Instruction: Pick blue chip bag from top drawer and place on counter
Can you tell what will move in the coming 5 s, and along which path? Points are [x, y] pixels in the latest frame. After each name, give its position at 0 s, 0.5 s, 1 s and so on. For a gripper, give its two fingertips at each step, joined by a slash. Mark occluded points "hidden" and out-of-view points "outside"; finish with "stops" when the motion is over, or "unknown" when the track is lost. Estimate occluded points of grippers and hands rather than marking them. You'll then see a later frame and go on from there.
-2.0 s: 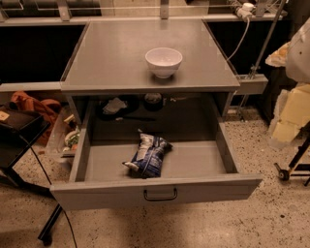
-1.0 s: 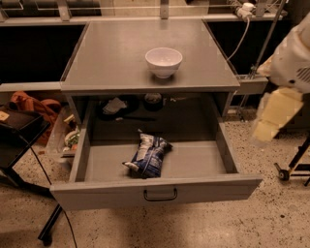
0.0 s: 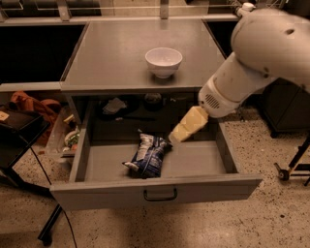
robot gripper: [171, 141]/[219, 100] [170, 138]/[220, 101] [168, 140]/[218, 108] [154, 146]/[207, 123] [141, 152]/[196, 138] [133, 155]/[186, 142] [126, 158]/[176, 146] [126, 161]/[172, 151] [131, 162]/[166, 153] [135, 162]/[160, 155] [141, 160]/[161, 154]

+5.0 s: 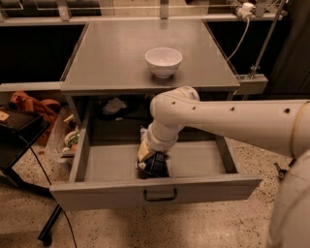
blue chip bag: [154, 154] [155, 141] [151, 124] [134, 106] [123, 91] [115, 80] [106, 68] [107, 61] [110, 60] [116, 59] [116, 61]
robot gripper: [141, 160]/[161, 154] [142, 147]/[159, 138] [138, 131]/[153, 121] [124, 116]/[138, 105] [113, 103]/[128, 92] [105, 91]/[120, 80] [96, 78]/[112, 68] [96, 71]/[115, 61] [99, 68]/[119, 58] [106, 67]/[127, 56] [98, 67]/[135, 52]

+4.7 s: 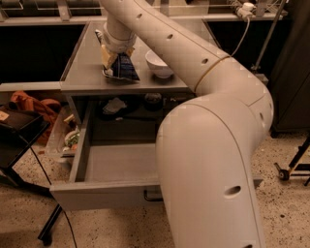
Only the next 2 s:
robot gripper: [106, 67]/[129, 56] [94, 67]/[138, 50] [98, 63]/[150, 46] [111, 56]/[165, 42] [123, 49]/[179, 38]

